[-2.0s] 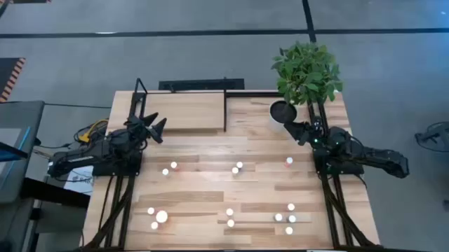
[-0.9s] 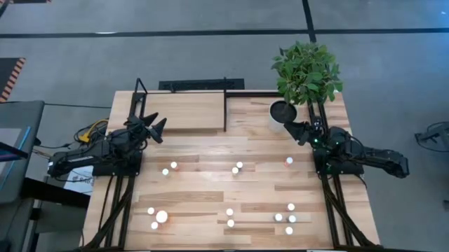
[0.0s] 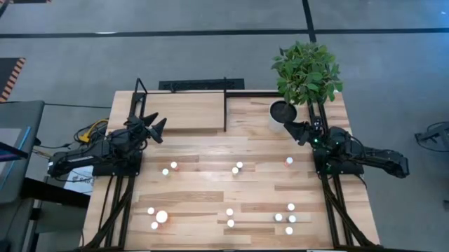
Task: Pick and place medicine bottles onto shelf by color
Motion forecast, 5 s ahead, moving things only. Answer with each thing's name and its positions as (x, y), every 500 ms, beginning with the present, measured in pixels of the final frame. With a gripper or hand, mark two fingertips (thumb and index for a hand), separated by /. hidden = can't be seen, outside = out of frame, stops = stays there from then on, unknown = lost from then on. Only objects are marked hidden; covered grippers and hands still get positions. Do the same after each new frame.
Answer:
robot's left gripper: (159, 114)/(166, 118) (159, 113)/(166, 118) (162, 116)/(168, 120) (164, 117)/(167, 119) (162, 111)/(166, 114) (174, 119)/(182, 120) (175, 143)/(187, 143) (173, 154)/(185, 155) (171, 158)/(183, 162) (171, 160)/(182, 166) (171, 163)/(181, 170)

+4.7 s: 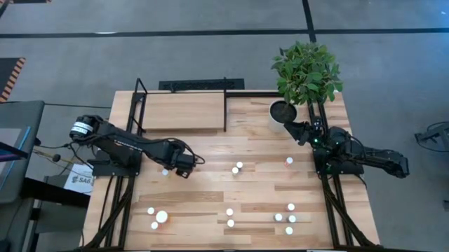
small red bottle with white cap: hidden hidden hidden hidden hidden hidden hidden (169, 107) (169, 104) (169, 100) (167, 97)
robot's left gripper: (170, 161)/(181, 167) (170, 163)/(181, 169) (172, 163)/(179, 168) (174, 163)/(178, 166) (177, 155)/(181, 157) (180, 133)/(184, 134) (171, 118)/(176, 118) (167, 112)/(171, 111) (168, 104)/(172, 103) (167, 101)/(171, 99) (165, 98)/(168, 96)

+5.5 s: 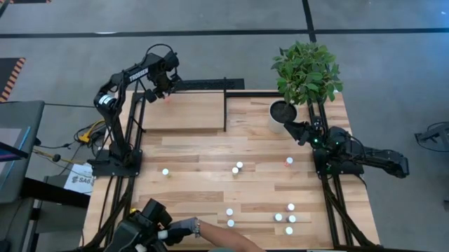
gloved human hand: (166, 242)/(163, 228) (167, 244)/(163, 229) (169, 246)/(166, 232) (172, 248)/(168, 235) (174, 250)/(170, 237) outside outside outside outside outside outside
robot's left gripper: (164, 98)/(167, 96) (164, 99)/(167, 97) (164, 100)/(168, 98) (163, 101)/(171, 96) (170, 104)/(180, 100) (170, 110)/(180, 108) (157, 131)/(165, 128) (160, 154)/(168, 152) (162, 165)/(169, 162) (160, 172)/(173, 166) (161, 175)/(173, 168)

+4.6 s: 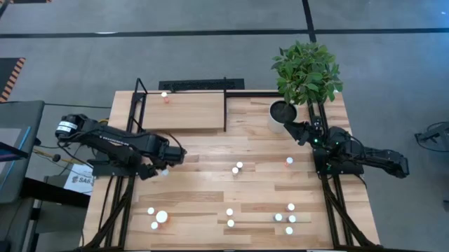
small yellow bottle with white cap: (166, 173) (166, 173) (166, 173) (166, 173) (165, 160) (165, 146) (165, 133) (164, 121) (163, 114) (161, 108) (159, 105)
robot's left gripper: (159, 174)/(173, 166) (162, 175)/(172, 168) (166, 174)/(171, 171) (166, 173)/(170, 170) (163, 159)/(167, 157) (163, 141)/(167, 139) (164, 129)/(168, 127) (164, 120)/(168, 116) (162, 112)/(165, 108) (160, 110)/(162, 106) (157, 107)/(159, 103)

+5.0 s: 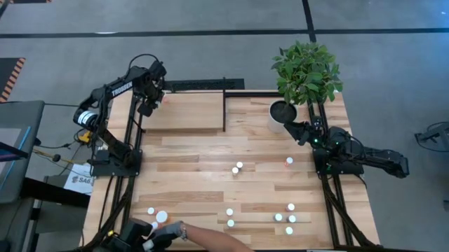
gloved human hand: (156, 247)/(148, 237) (156, 246)/(148, 237) (156, 245)/(148, 234) (161, 247)/(154, 238) (166, 249)/(159, 241) (169, 251)/(163, 244) outside outside outside outside outside
robot's left gripper: (157, 107)/(159, 103) (156, 107)/(159, 103) (155, 106)/(158, 101) (152, 104)/(158, 95) (152, 98)/(159, 90) (165, 101)/(175, 95) (171, 122)/(183, 121) (167, 138)/(180, 140) (164, 174)/(177, 170) (160, 203)/(171, 195) (155, 214)/(168, 206)

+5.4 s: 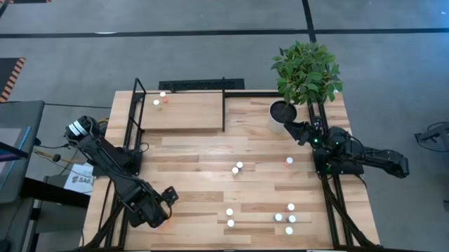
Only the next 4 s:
large orange bottle with white cap: (163, 218) (163, 218) hidden hidden (166, 218) (169, 217) hidden hidden (169, 147)
robot's left gripper: (156, 216)/(171, 206) (156, 218)/(173, 207) (158, 218)/(175, 208) (157, 218)/(174, 210) (162, 215)/(172, 211) (165, 214)/(173, 210) (171, 203)/(179, 199) (176, 177)/(184, 172) (165, 140)/(172, 136)

